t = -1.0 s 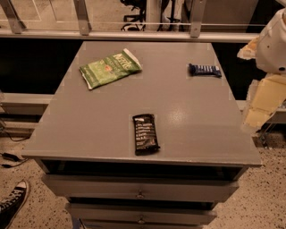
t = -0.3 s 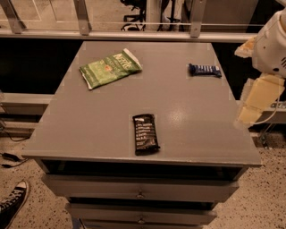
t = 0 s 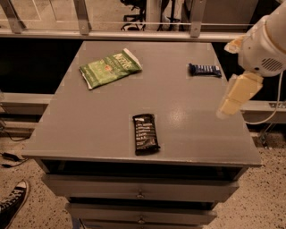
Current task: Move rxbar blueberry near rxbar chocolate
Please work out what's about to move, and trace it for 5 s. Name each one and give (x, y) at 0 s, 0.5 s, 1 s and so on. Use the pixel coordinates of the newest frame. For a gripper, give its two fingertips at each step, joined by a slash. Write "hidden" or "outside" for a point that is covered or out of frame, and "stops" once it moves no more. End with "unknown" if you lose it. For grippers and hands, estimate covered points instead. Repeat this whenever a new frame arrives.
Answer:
blue rxbar blueberry bar: (205, 71) (205, 71) (205, 71) (205, 71) (205, 71) (205, 71) (205, 71) (207, 70) (206, 71) (197, 72) (184, 81)
robot gripper: (221, 115)/(226, 48) (203, 100)/(216, 42) (196, 93)/(212, 41) (190, 87)/(211, 43) (184, 82)/(209, 45) (182, 77)/(208, 49) (187, 75)/(206, 55) (191, 69)/(199, 62) (193, 67)/(196, 63) (186, 67)/(187, 63) (177, 79)/(177, 74)

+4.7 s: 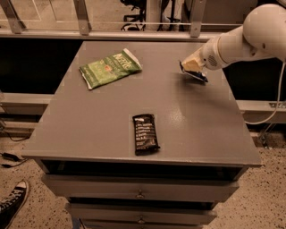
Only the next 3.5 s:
blue rxbar blueberry bar: (194, 72) (180, 86) (174, 95) (172, 104) (172, 110) (172, 114) (173, 115) (173, 116)
robot gripper: (184, 67)/(184, 63) (174, 85)/(174, 80) (171, 97)/(171, 92) (171, 106)/(171, 101) (171, 114)/(172, 107) (173, 123)/(173, 108) (180, 133)/(176, 98) (185, 140)/(177, 91)

